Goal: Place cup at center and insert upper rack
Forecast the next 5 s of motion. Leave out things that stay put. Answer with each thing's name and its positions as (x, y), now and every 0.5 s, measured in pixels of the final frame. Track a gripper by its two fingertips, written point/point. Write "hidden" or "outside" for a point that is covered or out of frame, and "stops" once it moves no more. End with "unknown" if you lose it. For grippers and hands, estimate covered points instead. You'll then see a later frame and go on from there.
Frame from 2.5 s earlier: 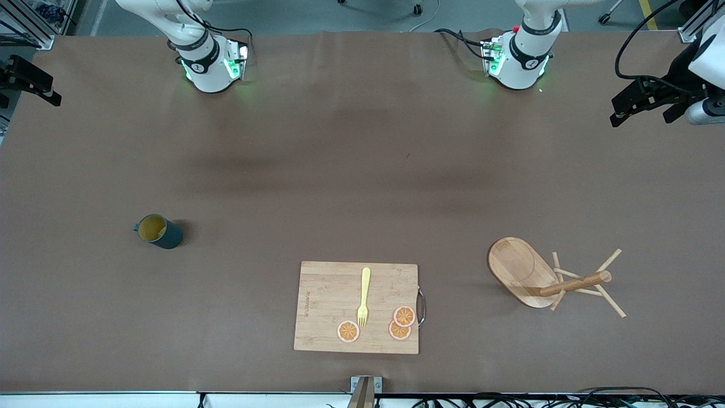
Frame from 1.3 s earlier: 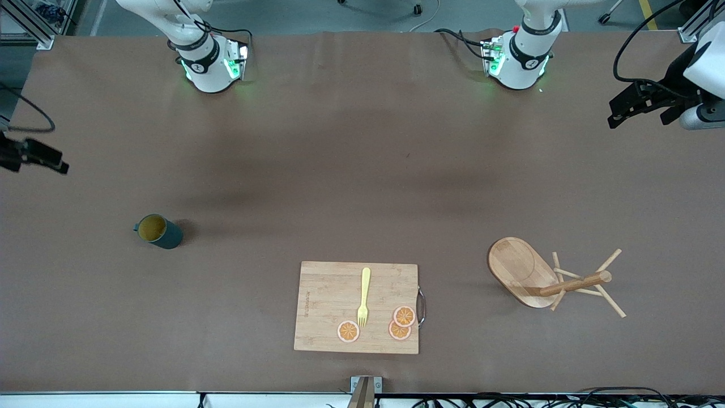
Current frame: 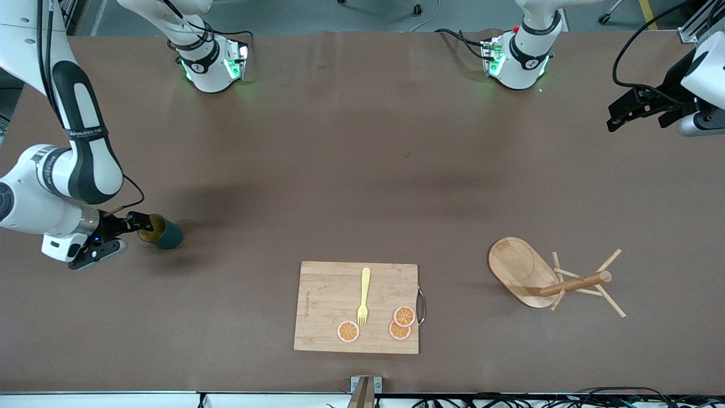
dark teal cup: (160, 231) (160, 231) (165, 231) (199, 221) (284, 203) (346, 191) (367, 187) stops
robot's left gripper: (611, 128)/(658, 124) (610, 128)/(658, 125) (608, 130)/(656, 127) (608, 131)/(655, 127) (606, 131)/(653, 128) (604, 133)/(651, 130) (605, 134)/(652, 130) (605, 134)/(652, 130) (604, 134)/(651, 130) (566, 132)/(612, 128) (476, 133)/(518, 124)
robot's right gripper: (120, 242)/(149, 228) (133, 243)/(154, 232) (147, 238)/(148, 237) (177, 229)/(178, 228) (273, 206)/(274, 206) (337, 190)/(338, 190) (357, 187)/(358, 186) (349, 192)/(366, 188) (320, 198)/(354, 191) (214, 227)/(250, 216) (102, 217)/(141, 214)

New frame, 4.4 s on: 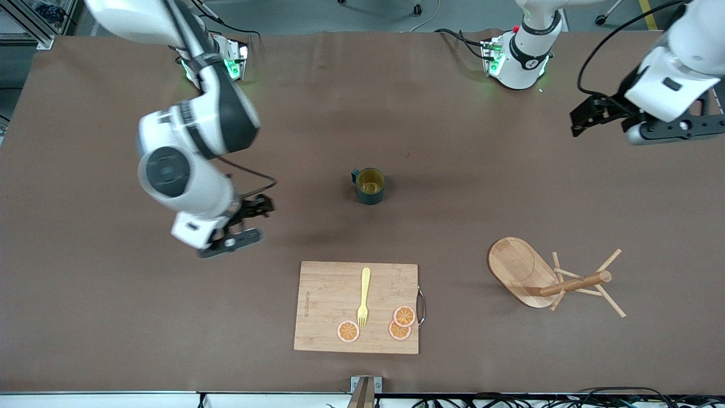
dark teal cup: (368, 186) (368, 186) (368, 186) (368, 186) (368, 186) (368, 186) (368, 186) (368, 186) (368, 186) (374, 188) (383, 190)
robot's left gripper: (574, 133)/(620, 129) (486, 133)/(528, 124) (407, 138)/(444, 123) (348, 141)/(378, 123) (329, 161)/(353, 143) (337, 178)/(355, 161) (346, 188)/(362, 172) (350, 187)/(362, 175) (355, 183)/(364, 175) (355, 181)/(361, 176) (348, 179)/(352, 175)
robot's right gripper: (227, 225)/(263, 214) (112, 218)/(151, 215) (41, 202)/(86, 203) (23, 200)/(70, 202) (34, 192)/(78, 193) (30, 183)/(76, 184) (20, 164)/(67, 165) (16, 146)/(65, 146) (6, 126)/(57, 127) stops

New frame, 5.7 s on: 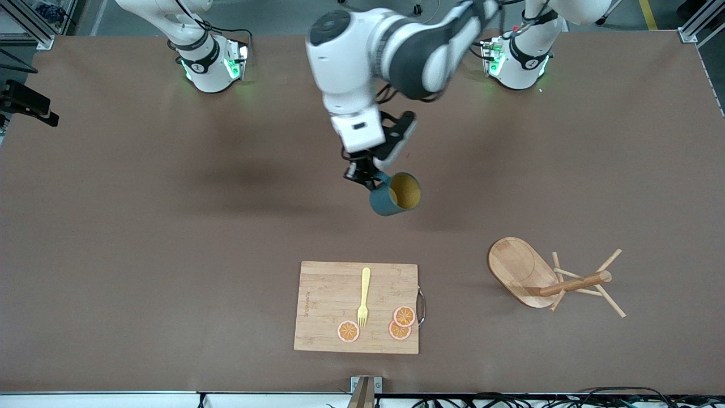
dark teal cup: (395, 194) (452, 225) (496, 248) (516, 255) (532, 262) (542, 267) (555, 271) stops
robot's left gripper: (370, 186)/(374, 180) (437, 216)/(441, 208) (497, 243)/(498, 234) (521, 250)/(521, 241) (540, 259)/(539, 250) (551, 261)/(551, 253) (568, 264)/(567, 256) (568, 265)/(567, 257) (567, 266)/(566, 257) (574, 277)/(569, 247) (591, 263)/(589, 230)
robot's right gripper: (5, 122)/(55, 122) (5, 122)/(55, 122) (5, 121)/(55, 121) outside/(45, 117) stops

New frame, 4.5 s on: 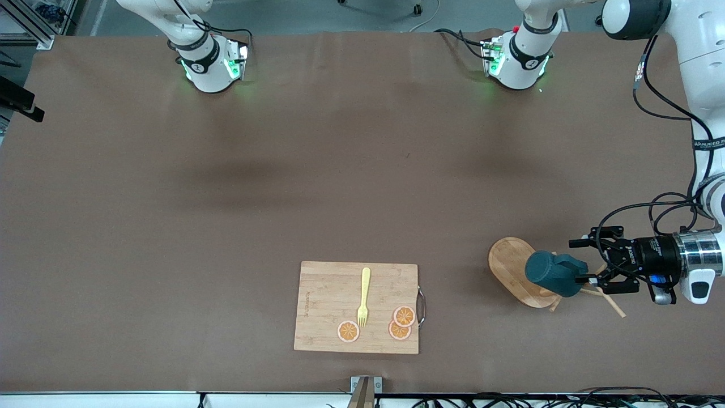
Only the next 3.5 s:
robot's left gripper: (575, 277)/(569, 246) (591, 262)/(590, 229) (584, 205)/(609, 181) (609, 159)/(645, 144) (612, 151)/(656, 140) (614, 138)/(660, 132) (605, 133)/(653, 129) (606, 131)/(654, 130)

